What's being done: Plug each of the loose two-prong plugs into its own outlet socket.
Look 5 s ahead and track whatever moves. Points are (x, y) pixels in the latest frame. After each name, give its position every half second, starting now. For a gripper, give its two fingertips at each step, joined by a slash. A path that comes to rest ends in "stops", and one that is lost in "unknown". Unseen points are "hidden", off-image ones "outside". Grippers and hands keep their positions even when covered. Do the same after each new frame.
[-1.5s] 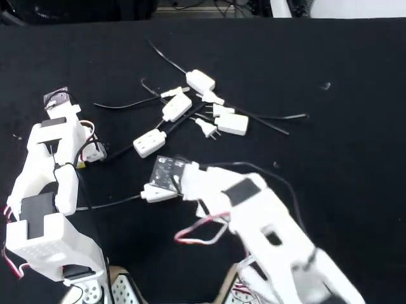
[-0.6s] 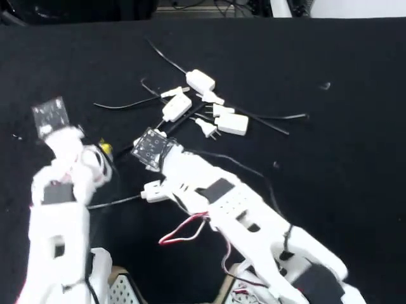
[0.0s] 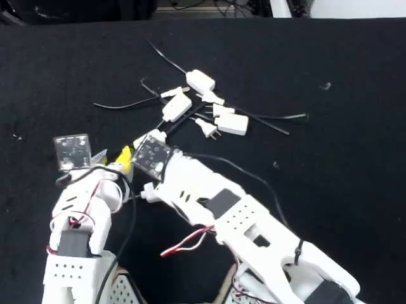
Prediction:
left gripper: (107, 150)/(127, 146) (107, 149)/(127, 146) (107, 149)/(128, 146) (109, 150)/(130, 149) (110, 152)/(131, 152) (108, 152)/(130, 153) (110, 153)/(131, 154) stops
right gripper: (160, 191)/(166, 181) (156, 191)/(162, 182) (152, 192)/(159, 182) (152, 192)/(158, 183) (148, 188)/(155, 179) (146, 186)/(152, 177) (146, 182)/(152, 173) (162, 186)/(168, 176) (178, 189)/(184, 180) (194, 193)/(200, 183) (203, 191)/(211, 182)

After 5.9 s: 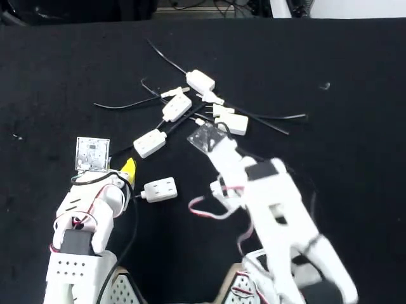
left gripper: (110, 158)/(131, 158) (110, 158)/(131, 158) (110, 158)/(131, 158) (110, 158)/(131, 158) (110, 158)/(131, 158) (110, 158)/(131, 158) (110, 158)/(131, 158) (110, 158)/(131, 158) (106, 154)/(127, 154) (102, 146)/(122, 143) (111, 146)/(132, 146)
right gripper: (219, 188)/(229, 181) (219, 188)/(229, 181) (219, 189)/(228, 182) (220, 193)/(229, 186) (224, 193)/(234, 186) (226, 193)/(236, 186) (222, 196)/(231, 189) (220, 198)/(229, 191) (194, 187)/(201, 178) (173, 188)/(180, 179) (164, 190)/(170, 180)

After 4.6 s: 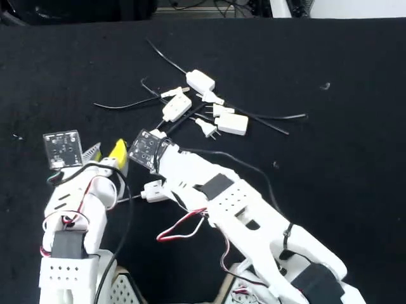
left gripper: (100, 143)/(121, 139) (116, 148)/(136, 148) (124, 152)/(145, 155) (113, 155)/(134, 155) (112, 155)/(133, 155) (112, 155)/(133, 155) (112, 155)/(133, 155) (112, 155)/(133, 155) (112, 155)/(133, 155) (110, 155)/(131, 154) (106, 155)/(127, 153)
right gripper: (169, 189)/(175, 180) (162, 190)/(168, 180) (159, 190)/(165, 181) (160, 189)/(166, 180) (197, 192)/(204, 183) (203, 202)/(209, 193) (205, 211)/(210, 201) (205, 212)/(210, 201) (204, 213)/(208, 203) (205, 213)/(210, 203) (206, 210)/(210, 200)

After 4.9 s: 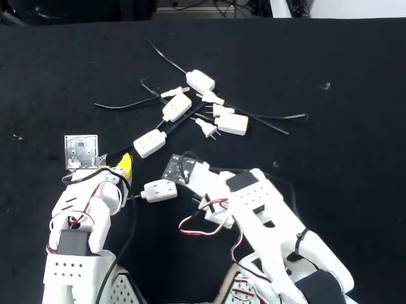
white two-prong plug with black cord: (207, 204) (208, 207) (208, 212) (207, 215) (210, 208) hidden hidden (184, 163) (182, 169) (181, 176) (188, 166)
left gripper: (107, 155)/(128, 153) (106, 155)/(127, 153) (106, 155)/(127, 153) (106, 155)/(127, 153) (106, 155)/(127, 153) (134, 145)/(155, 153) (136, 153)/(157, 160) (124, 150)/(145, 154) (124, 151)/(145, 154) (124, 151)/(145, 155) (102, 154)/(123, 152)
right gripper: (206, 209)/(210, 199) (206, 213)/(211, 202) (206, 217)/(210, 207) (205, 220)/(210, 210) (207, 213)/(213, 203) (184, 191)/(190, 181) (173, 182)/(178, 172) (173, 170)/(178, 160) (172, 176)/(176, 166) (170, 182)/(174, 171) (180, 172)/(184, 161)

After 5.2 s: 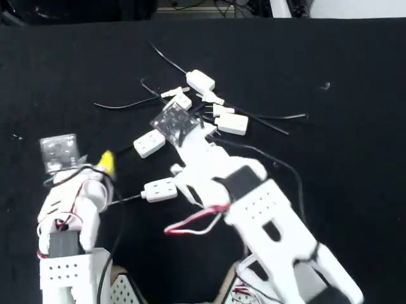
white two-prong plug with black cord: (193, 158) (185, 154) (177, 152) (172, 156) (169, 159) (167, 161) (165, 164) (163, 169) (162, 174) (159, 175) (155, 177)
left gripper: (87, 156)/(108, 151) (84, 171)/(104, 168) stops
right gripper: (187, 164)/(191, 153) (181, 160)/(185, 149) (174, 158)/(177, 147) (170, 162)/(172, 151) (167, 165)/(169, 154) (165, 167)/(168, 155) (163, 170)/(166, 159) (162, 175)/(165, 164) (160, 180)/(163, 168) (158, 181)/(160, 170) (154, 183)/(157, 172)

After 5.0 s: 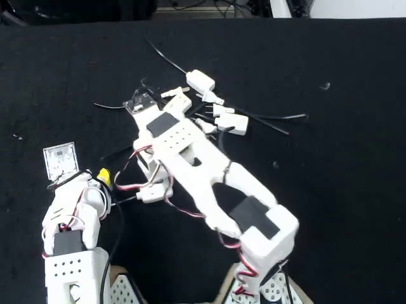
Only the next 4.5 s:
white outlet socket with black cord: (154, 191) (154, 191) (154, 192) (154, 193) (152, 198) (150, 203) (154, 189) (198, 148) (320, 101) (350, 101)
white two-prong plug with black cord: (155, 177) (155, 177) (154, 177) (154, 179) (154, 188) (154, 198) hidden hidden hidden hidden
left gripper: (84, 171)/(104, 168) (84, 171)/(104, 168) (84, 171)/(104, 168) (80, 172)/(100, 169) (62, 175)/(82, 169) (44, 179)/(63, 170) (40, 180)/(60, 170) stops
right gripper: (154, 183)/(157, 172) (153, 183)/(156, 171) (153, 183)/(155, 171) (152, 184)/(155, 173) (153, 194)/(154, 182) (154, 203)/(153, 192) (157, 189)/(158, 178) (196, 146)/(204, 138) (324, 99)/(336, 97) (352, 100)/(363, 100)

